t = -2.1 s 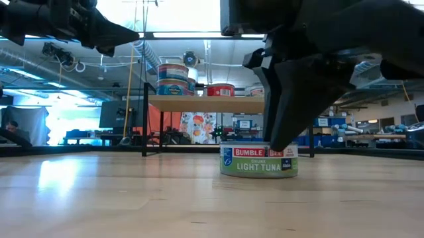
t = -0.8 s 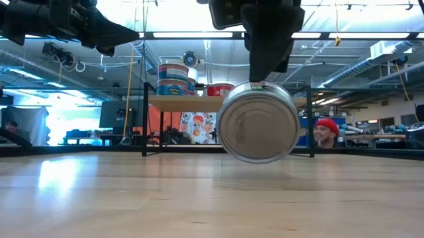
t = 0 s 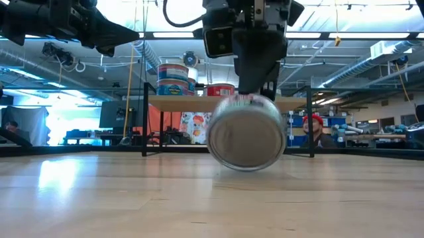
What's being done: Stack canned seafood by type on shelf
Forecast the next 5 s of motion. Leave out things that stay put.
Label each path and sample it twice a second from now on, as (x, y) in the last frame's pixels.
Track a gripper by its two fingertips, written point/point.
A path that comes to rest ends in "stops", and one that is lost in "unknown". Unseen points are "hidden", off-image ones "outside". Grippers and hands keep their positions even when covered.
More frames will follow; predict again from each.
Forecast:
green Bumble Bee tuna can: (246, 132) (246, 148) (245, 157) (245, 157) (251, 158) (258, 158) (264, 159) (264, 159) (263, 159) (258, 159) (267, 157)
robot's right gripper: (243, 93)/(243, 93) (249, 98)/(249, 99) (259, 116)/(257, 116) (271, 133)/(265, 131) (279, 150)/(272, 146) (275, 148)/(274, 148) (258, 117)/(258, 117) (250, 111)/(246, 114) (251, 137)/(250, 137) (255, 154)/(254, 152) (273, 149)/(273, 148)

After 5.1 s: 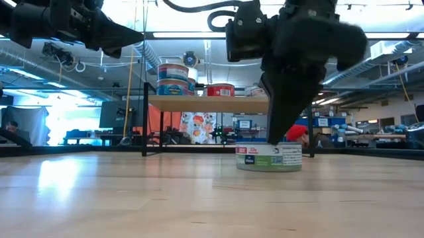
green Bumble Bee tuna can: (269, 157) (269, 157) (269, 157) (269, 157) (269, 157) (269, 157) (264, 157) (260, 158) stops
robot's left gripper: (143, 37)/(143, 37) (143, 38)/(143, 37) (143, 64)/(143, 64) (165, 92)/(165, 92) (181, 102)/(181, 101) (196, 102)/(195, 101) (196, 102)/(195, 101) (196, 102)/(195, 101) (220, 103)/(220, 102) (236, 132)/(236, 132) (241, 144)/(241, 143)
robot's right gripper: (274, 142)/(274, 142) (277, 114)/(277, 115) (290, 119)/(288, 120) (315, 141)/(314, 141) (274, 134)/(270, 133) (278, 150)/(274, 147) (275, 150)/(274, 150) (256, 131)/(256, 131) (289, 140)/(289, 140) (279, 154)/(278, 154) (273, 157)/(273, 157)

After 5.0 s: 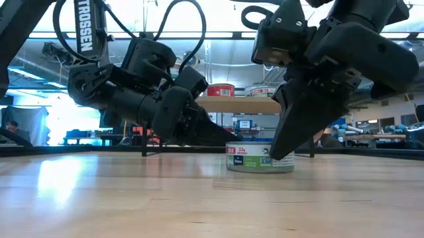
green Bumble Bee tuna can: (260, 157) (254, 144) (252, 141) (249, 140) (245, 137) (238, 134) (252, 135) (271, 136) (293, 136) (315, 136) (293, 98)
robot's left gripper: (241, 144)/(241, 143) (240, 144)/(240, 144) (238, 147)/(238, 147) (237, 148)/(237, 148) (237, 149)/(237, 149) (236, 153)/(236, 153) stops
robot's right gripper: (273, 157)/(273, 157) (255, 131)/(255, 131) (251, 128)/(251, 128) (242, 116)/(242, 116) (236, 117)/(236, 117) (228, 113)/(229, 113) (227, 113)/(227, 113) (240, 87)/(240, 89) (293, 110)/(279, 107) (310, 128)/(298, 124) (287, 81)/(280, 78)

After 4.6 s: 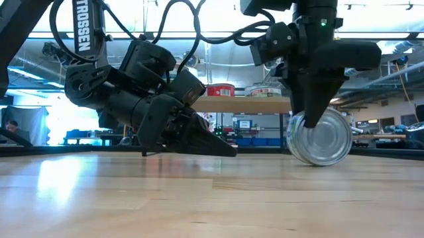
green Bumble Bee tuna can: (319, 136) (286, 88) (264, 63) (266, 79) (266, 82) (268, 84) (269, 85) (269, 85) (267, 83) (266, 81) (265, 80)
robot's right gripper: (310, 126)/(300, 123) (278, 65)/(273, 60) (259, 58)/(257, 50) (260, 79)/(257, 71) (258, 89)/(255, 77) (261, 92)/(259, 80) (260, 80)/(259, 69) (260, 75)/(261, 75) (264, 82)/(264, 82) (257, 74)/(257, 74) (258, 74)/(258, 74)

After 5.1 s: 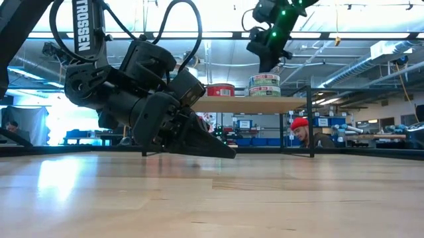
red seafood can: hidden hidden hidden hidden hidden hidden hidden hidden (421, 163) (370, 160) (352, 159)
robot's right gripper: (259, 77)/(259, 77) (260, 85)/(260, 85) (263, 87)/(263, 87) (264, 67)/(265, 67) (291, 30)/(291, 30) outside outside outside outside (348, 145)/(348, 145) (279, 133)/(278, 133)

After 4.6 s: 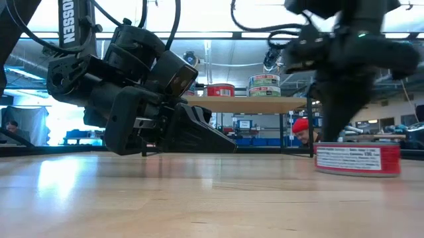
red seafood can: (357, 159) (350, 159) (344, 158) (337, 158) (331, 159) (318, 155) (308, 146) (307, 155) (307, 157) (297, 156) (289, 130)
robot's right gripper: (330, 144)/(330, 144) (274, 124)/(274, 124) (305, 121)/(300, 121) (318, 143)/(315, 144) (325, 146)/(325, 146) (324, 141)/(324, 141) (309, 104)/(309, 104) (300, 68)/(298, 75) (297, 128)/(293, 129) (296, 151)/(295, 150) (292, 110)/(292, 111)

